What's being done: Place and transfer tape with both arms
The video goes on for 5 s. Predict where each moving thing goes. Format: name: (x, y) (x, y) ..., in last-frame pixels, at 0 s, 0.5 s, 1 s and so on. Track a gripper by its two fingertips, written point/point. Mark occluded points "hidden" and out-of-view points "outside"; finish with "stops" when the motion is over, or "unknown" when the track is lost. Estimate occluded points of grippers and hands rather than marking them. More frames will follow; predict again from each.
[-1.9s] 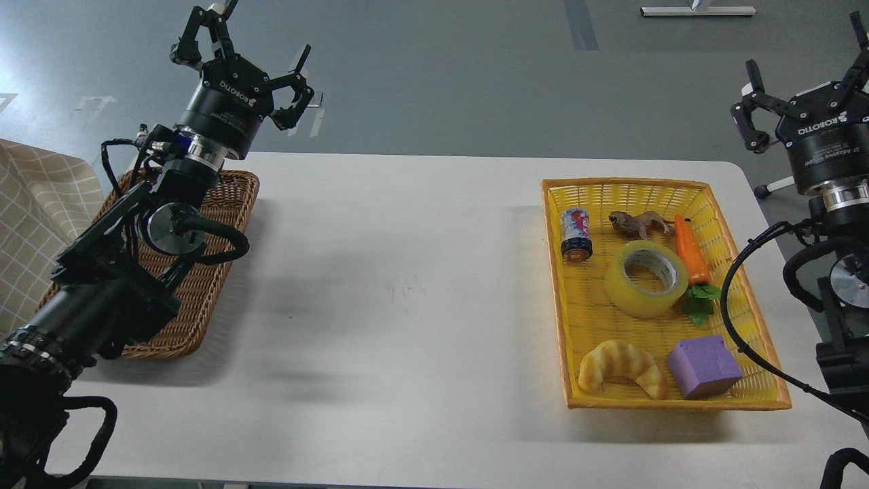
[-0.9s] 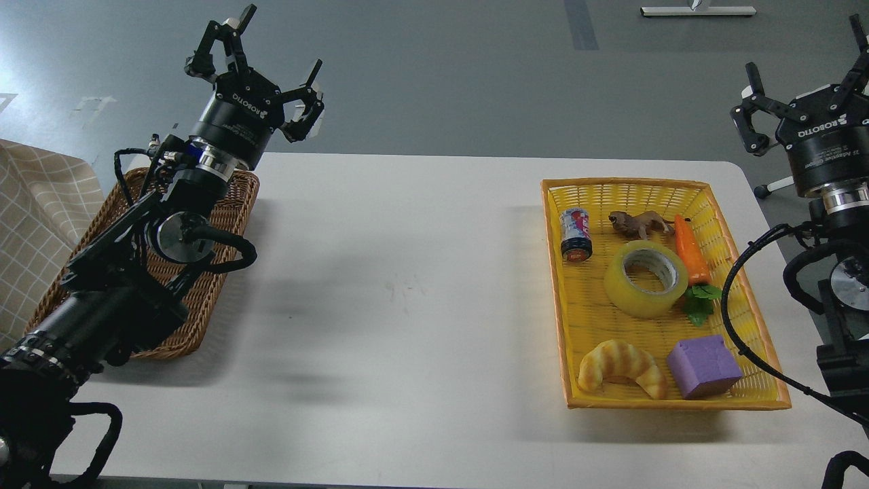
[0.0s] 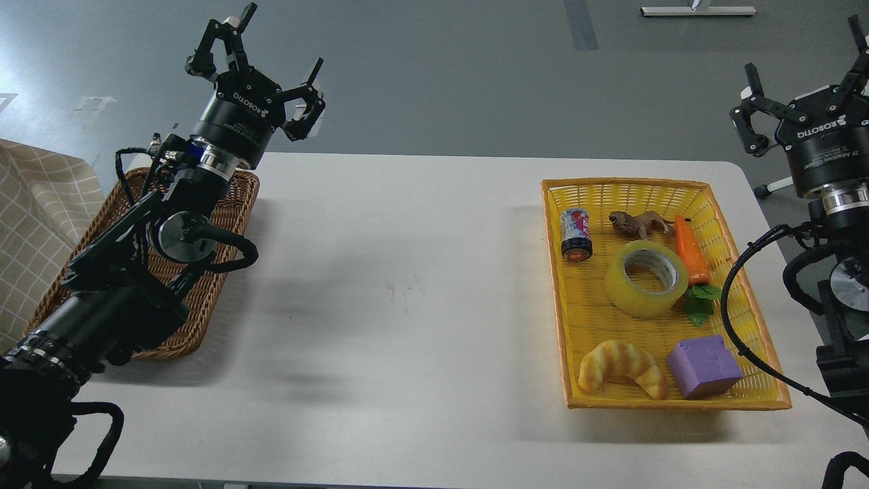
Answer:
robot's right gripper: (850, 22)/(756, 64) (851, 21)/(756, 63) (851, 21)/(757, 64) outside/(788, 61) (805, 36)/(741, 94) (730, 75)/(710, 131) (689, 119)/(714, 152) (656, 199)/(705, 197) (657, 232)/(708, 214) (652, 249)/(700, 231) (647, 262)/(692, 244)

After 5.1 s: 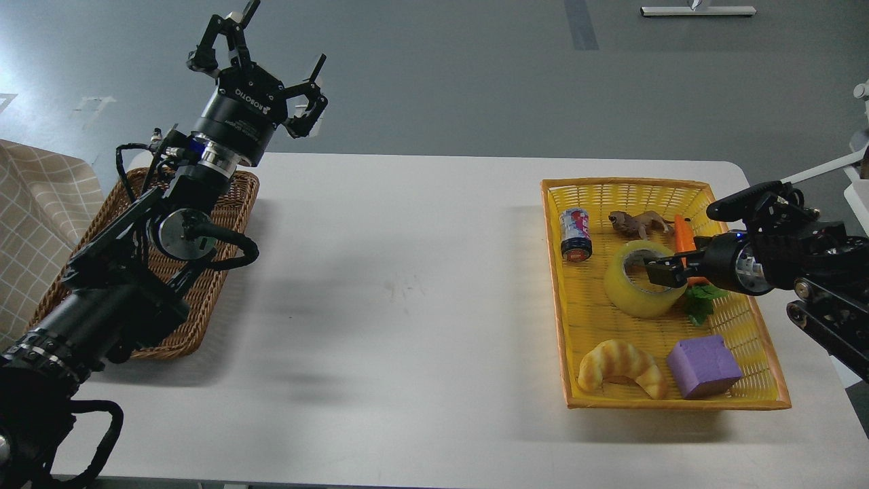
yellow tape roll: (646, 278) (646, 278) (645, 278) (643, 265) (631, 230) (564, 192) (467, 218) (423, 247) (425, 261) (439, 265) (446, 273)
robot's right gripper: (646, 263)/(690, 245) (644, 270)/(675, 257) (660, 267)/(668, 264) (658, 252)/(658, 252) (663, 211)/(663, 211) (583, 171)/(583, 171) (473, 201)/(473, 201) (438, 231)/(438, 231) (441, 241)/(441, 241) (453, 240)/(453, 240) (464, 255)/(464, 255)

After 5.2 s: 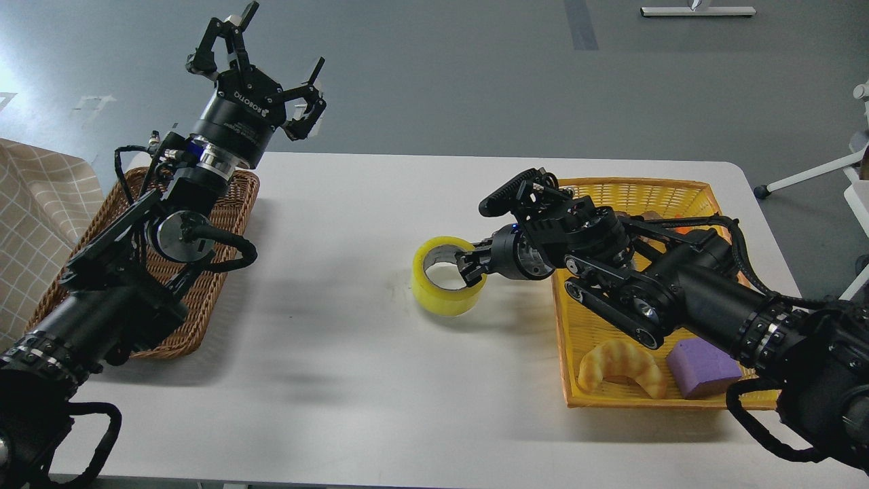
robot's left gripper: (253, 8)/(314, 57) (253, 8)/(314, 58) (252, 8)/(313, 58) (249, 7)/(310, 57) (247, 8)/(308, 58) (238, 7)/(299, 57) outside/(286, 48) outside/(286, 45) outside/(295, 49) (299, 6)/(321, 63) (402, 77)/(377, 93)
robot's right gripper: (464, 256)/(464, 256) (462, 271)/(472, 264) (451, 285)/(490, 258) (436, 269)/(475, 242) (425, 224)/(468, 198) (490, 90)/(527, 100) outside outside outside/(816, 8) outside/(809, 26) outside/(822, 55)

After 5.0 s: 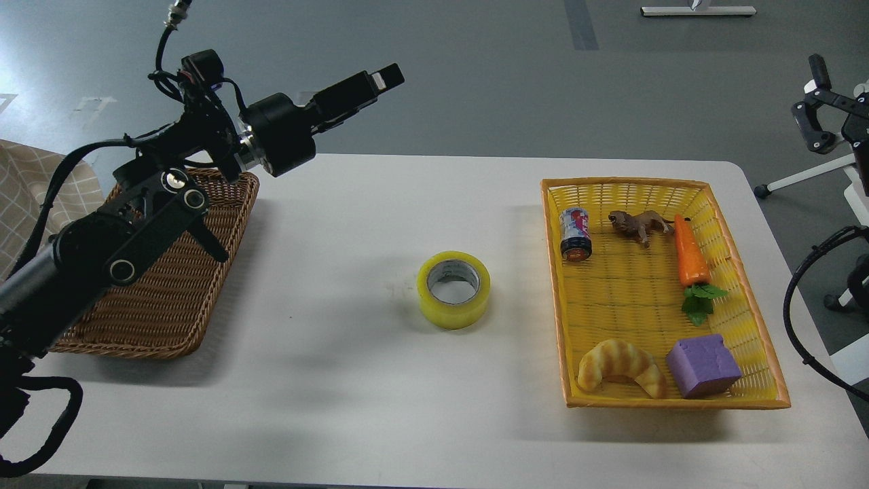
yellow tape roll: (454, 289) (454, 289) (454, 289) (454, 289) (454, 289) (454, 289) (453, 289) (451, 288) (450, 269) (420, 211) (328, 163)
robot's left gripper: (404, 80)/(378, 95) (434, 174)/(395, 144) (456, 205)/(416, 172) (474, 249)/(436, 215) (470, 267)/(432, 233) (464, 276)/(432, 248) (448, 270)/(426, 252) (439, 268)/(433, 263) (437, 258)/(437, 258) (411, 169)/(411, 169) (304, 133)/(304, 133)
robot's right gripper: outside/(822, 56) outside/(835, 84) outside/(830, 97) outside/(826, 105) outside/(823, 107) outside/(822, 110) outside/(817, 111) outside/(817, 112) outside/(817, 113) outside/(813, 114) outside/(809, 113)

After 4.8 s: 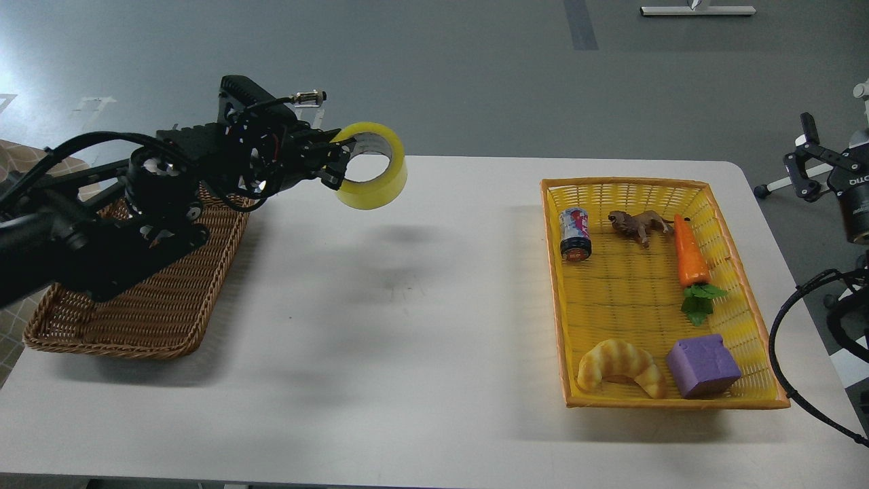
yellow tape roll: (368, 166) (278, 179) (198, 204) (158, 244) (154, 267) (156, 274) stops
robot's left gripper: (346, 140)/(346, 140) (240, 145)/(240, 145) (168, 178)/(168, 178) (136, 221)/(136, 221) (136, 253)/(129, 250) (151, 258)/(106, 240) (162, 127)/(111, 122) outside/(221, 23) outside/(333, 27) outside/(377, 62) outside/(346, 55)
robot's right gripper: outside/(812, 113) outside/(801, 115) outside/(799, 116) outside/(796, 118) outside/(795, 119) outside/(794, 119) outside/(798, 113) outside/(801, 97) outside/(795, 52) (770, 1)/(694, 55) (666, 4)/(599, 56)

